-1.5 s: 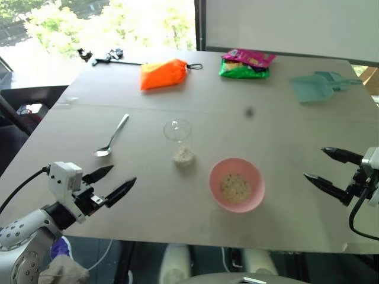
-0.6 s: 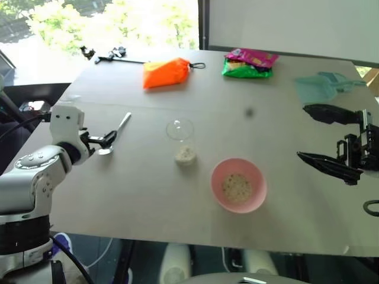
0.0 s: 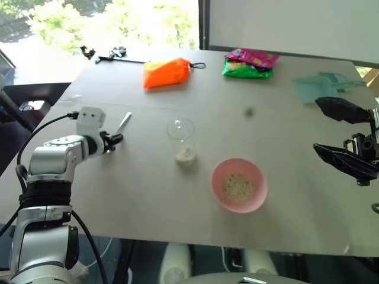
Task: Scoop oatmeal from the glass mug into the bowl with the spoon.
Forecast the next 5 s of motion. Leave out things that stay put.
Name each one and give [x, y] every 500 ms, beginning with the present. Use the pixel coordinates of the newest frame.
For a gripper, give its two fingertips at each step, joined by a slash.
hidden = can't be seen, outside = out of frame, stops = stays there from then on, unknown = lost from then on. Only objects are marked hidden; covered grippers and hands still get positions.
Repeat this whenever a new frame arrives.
metal spoon: [114, 137] [146, 102] [178, 67] [208, 56] [210, 61] [235, 55] [252, 57] [262, 55] [260, 58] [254, 63] [246, 68]
glass mug with oatmeal: [182, 142] [182, 142] [182, 142] [182, 142] [182, 142] [178, 143] [179, 142] [178, 142] [179, 137] [181, 128] [182, 120]
left gripper: [113, 137]/[123, 137] [143, 102]/[150, 104] [174, 67]/[178, 71] [204, 56]/[207, 60] [205, 61]/[208, 66] [141, 71]/[160, 82] [138, 116]/[157, 128] [159, 115]/[173, 130] [165, 109]/[175, 122] [167, 107]/[174, 114] [168, 104]/[173, 107]
right gripper: [315, 101]/[313, 145] [279, 81]/[276, 107] [242, 61]/[238, 70] [212, 37]/[207, 40] [218, 37]/[215, 40] [255, 30]/[253, 33] [275, 33]/[273, 37] [287, 31]/[284, 35] [284, 33]/[281, 37] [275, 38]/[273, 42] [264, 43]/[262, 47]

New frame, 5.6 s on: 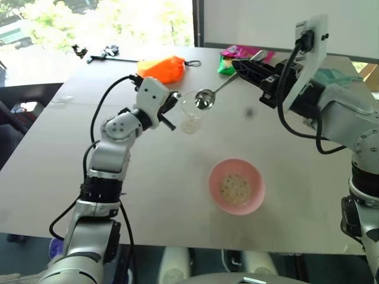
metal spoon: [226, 83] [218, 93] [212, 104] [211, 109] [228, 96] [237, 96] [243, 108] [248, 109] [253, 122] [259, 145] [264, 167]
glass mug with oatmeal: [192, 112] [200, 111] [204, 110] [208, 110] [211, 112] [213, 118] [214, 131] [212, 135] stops
left gripper: [177, 92]/[181, 95] [184, 91]/[188, 94] [189, 89]/[193, 92] [194, 87]/[197, 90] [197, 89]/[200, 92] [200, 95]/[203, 98] [202, 107]/[205, 110] [200, 111]/[203, 114] [202, 112]/[205, 115] [203, 111]/[207, 115] [205, 111]/[208, 114]
right gripper: [234, 60]/[232, 63] [221, 73]/[218, 77] [211, 87]/[209, 91] [209, 94]/[206, 98] [234, 75]/[232, 79] [250, 73]/[247, 77] [261, 84]/[259, 88] [266, 86]/[264, 89] [271, 100]/[269, 103] [272, 122]/[270, 125] [273, 144]/[270, 147]

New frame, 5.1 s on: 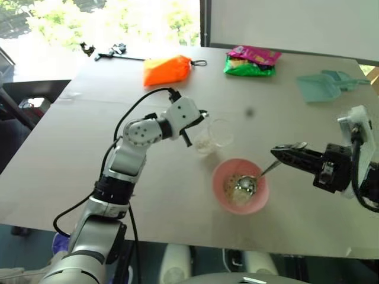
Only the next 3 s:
metal spoon: [265, 172] [261, 141] [255, 103] [231, 112] [211, 118] [196, 117] [185, 116]
glass mug with oatmeal: [213, 135] [213, 132] [213, 127] [210, 121] [204, 117] [192, 119] [182, 120]
left gripper: [205, 111]/[208, 114] [203, 108]/[207, 111] [201, 105]/[204, 108] [196, 103]/[199, 106] [184, 104]/[191, 109] [162, 109]/[178, 115] [143, 118]/[166, 126]
right gripper: [273, 148]/[271, 151] [271, 118]/[268, 122] [272, 78]/[269, 81] [259, 86]/[247, 99] [264, 101]/[245, 124] [292, 125]/[275, 154] [318, 151]/[303, 183]

